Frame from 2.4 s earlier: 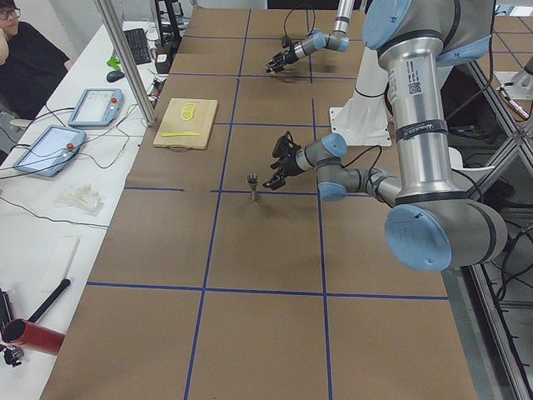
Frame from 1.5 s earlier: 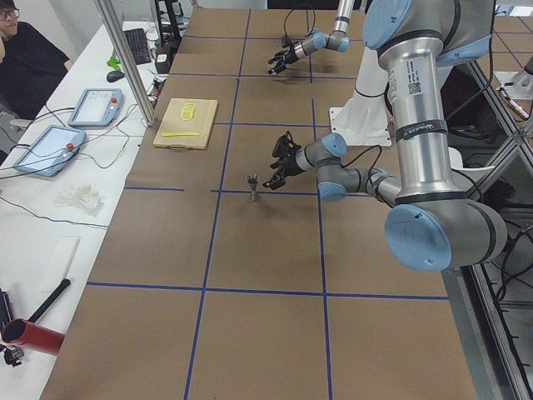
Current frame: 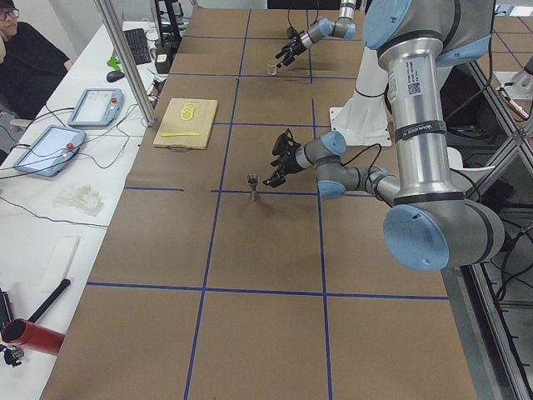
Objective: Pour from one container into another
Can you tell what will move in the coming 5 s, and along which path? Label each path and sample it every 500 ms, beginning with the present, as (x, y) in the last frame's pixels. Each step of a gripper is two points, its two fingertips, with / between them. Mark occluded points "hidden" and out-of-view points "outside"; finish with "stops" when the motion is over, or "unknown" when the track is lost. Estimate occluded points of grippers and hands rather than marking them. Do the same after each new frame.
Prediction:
robot's left gripper: (264, 183)/(272, 166) (268, 178)/(276, 161) (277, 176)/(285, 159) (291, 182)/(297, 165) (303, 178)/(310, 161) (300, 171)/(308, 157) (274, 152)/(285, 140) (230, 163)/(246, 148) (196, 213)/(213, 193) (206, 255)/(220, 230) (220, 283)/(231, 255)
robot's right gripper: (277, 68)/(276, 60) (288, 66)/(285, 59) (297, 63)/(294, 56) (300, 54)/(299, 48) (297, 43)/(296, 36) (288, 32)/(285, 22) (279, 18)/(275, 9) (272, 9)/(268, 3) (269, 5)/(267, 1) stops

